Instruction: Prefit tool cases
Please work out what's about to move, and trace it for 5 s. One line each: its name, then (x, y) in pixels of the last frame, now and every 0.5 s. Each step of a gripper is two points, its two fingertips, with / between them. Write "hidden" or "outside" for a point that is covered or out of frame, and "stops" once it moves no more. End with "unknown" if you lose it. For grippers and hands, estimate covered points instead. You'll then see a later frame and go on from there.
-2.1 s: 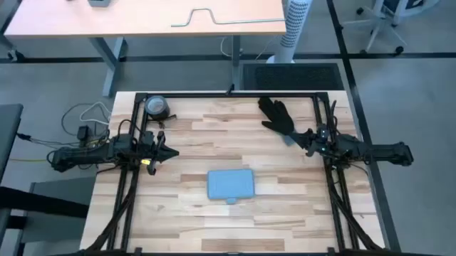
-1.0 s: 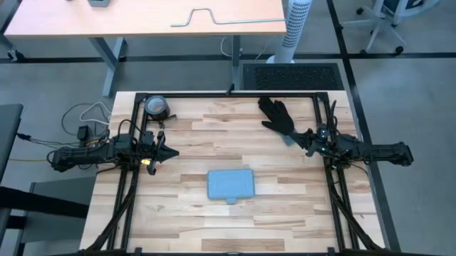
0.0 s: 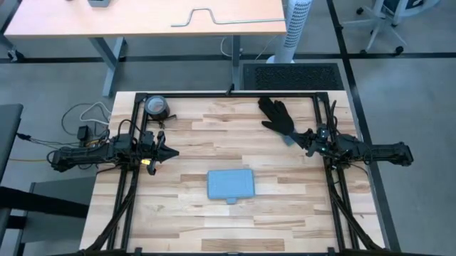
left gripper: (179, 154)/(179, 152) (178, 148)/(178, 146) (178, 141)/(177, 139) (177, 136)/(177, 134) (177, 136)/(177, 134) (177, 136)/(177, 134) (180, 136)/(179, 134) (190, 138)/(190, 136) (201, 140)/(201, 138) (207, 155)/(208, 153) (209, 169)/(211, 167)
right gripper: (289, 135)/(289, 133) (289, 135)/(290, 132) (290, 134)/(290, 132) (290, 133)/(291, 131) (292, 131)/(293, 129) (294, 128)/(294, 126) (293, 127)/(293, 125) (281, 130)/(282, 128) (270, 132)/(270, 130) (257, 174)/(257, 171) (248, 198)/(248, 196)

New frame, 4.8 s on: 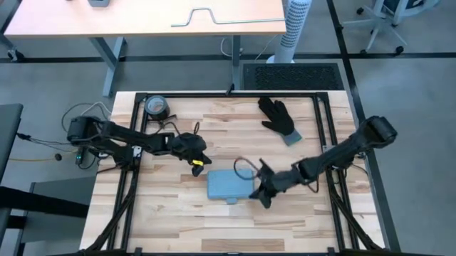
blue plastic tool case: (231, 184) (232, 185) (231, 181) (229, 175) (229, 175) (226, 174) (223, 174) (223, 174) (228, 174) (235, 174) (237, 174)
left gripper: (210, 164)/(212, 161) (207, 178)/(209, 176) (208, 190)/(210, 187) (208, 190)/(210, 188) (205, 184)/(207, 181) (206, 181)/(208, 178) (205, 181)/(207, 179) (204, 183)/(206, 181) (211, 187)/(213, 185) (218, 187)/(220, 185) (218, 186)/(220, 183)
right gripper: (249, 198)/(249, 196) (247, 198)/(246, 195) (244, 190)/(244, 187) (247, 182)/(246, 179) (250, 185)/(249, 183) (244, 182)/(243, 180) (242, 183)/(241, 180) (244, 187)/(243, 185) (249, 192)/(248, 190) (254, 196)/(253, 194) (256, 195)/(256, 192)

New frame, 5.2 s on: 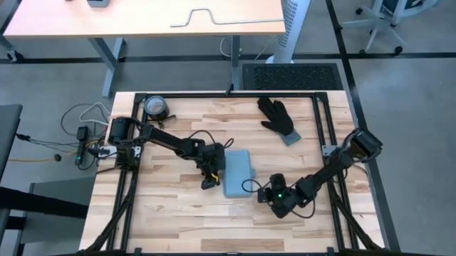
left gripper: (218, 186)/(220, 183) (222, 179)/(224, 177) (223, 177)/(225, 175) stops
right gripper: (257, 193)/(256, 191) (256, 186)/(255, 181) (257, 180)/(256, 173) (255, 179)/(253, 172) (252, 177)/(251, 171) (249, 174)/(247, 169) (252, 175)/(250, 171) (258, 175)/(257, 169) (259, 169)/(258, 164) (255, 166)/(255, 162) (254, 166)/(253, 163)

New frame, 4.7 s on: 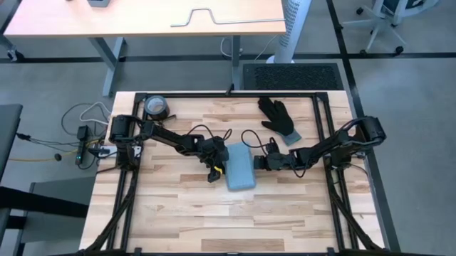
blue plastic tool case: (239, 167) (238, 168) (239, 167) (248, 165) (256, 164) (248, 168) (247, 169) (246, 169) (249, 168) (249, 167) (244, 170)
left gripper: (224, 175)/(226, 173) (222, 174)/(224, 172) (223, 173)/(225, 171) (224, 169)/(226, 167) (223, 163)/(225, 161) (218, 160)/(219, 158) (224, 176)/(225, 174) (228, 187)/(230, 185) (228, 183)/(231, 181) stops
right gripper: (254, 165)/(254, 162) (253, 166)/(253, 164) (255, 165)/(255, 162) (254, 162)/(254, 159) (249, 160)/(249, 157) (239, 160)/(239, 158) (251, 160)/(250, 158) (261, 163)/(259, 160) (268, 165)/(267, 163) (272, 166)/(271, 164) (271, 172)/(269, 169)

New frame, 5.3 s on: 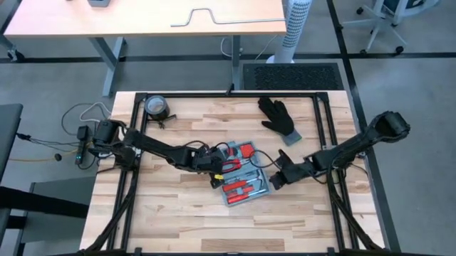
blue plastic tool case: (239, 174) (240, 174) (238, 178) (237, 183) stops
left gripper: (222, 182)/(224, 180) (220, 178)/(222, 176) (217, 178)/(219, 176) (219, 179)/(221, 177) (225, 171)/(227, 169) (226, 164)/(228, 162) (226, 162)/(229, 160) (224, 161)/(227, 159) (218, 169)/(220, 166) (217, 171)/(219, 169) (214, 176)/(216, 174)
right gripper: (270, 181)/(269, 179) (266, 169)/(265, 166) (264, 183)/(263, 181) (268, 187)/(267, 185) (265, 186)/(265, 184) (258, 179)/(258, 177) (254, 172)/(254, 170) (252, 159)/(252, 156) (251, 151)/(251, 149) (237, 171)/(236, 168) (238, 169)/(235, 156)

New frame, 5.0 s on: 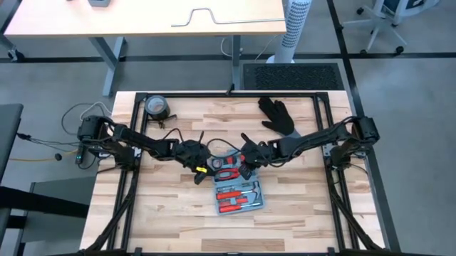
right gripper: (238, 169)/(235, 156) (246, 173)/(242, 158) (247, 171)/(243, 156) (246, 169)/(243, 157) (246, 169)/(244, 159) (247, 168)/(245, 161) (248, 168)/(246, 163) (244, 169)/(242, 165) (241, 170)/(239, 168) (241, 172)/(240, 170) (241, 175)/(240, 172)

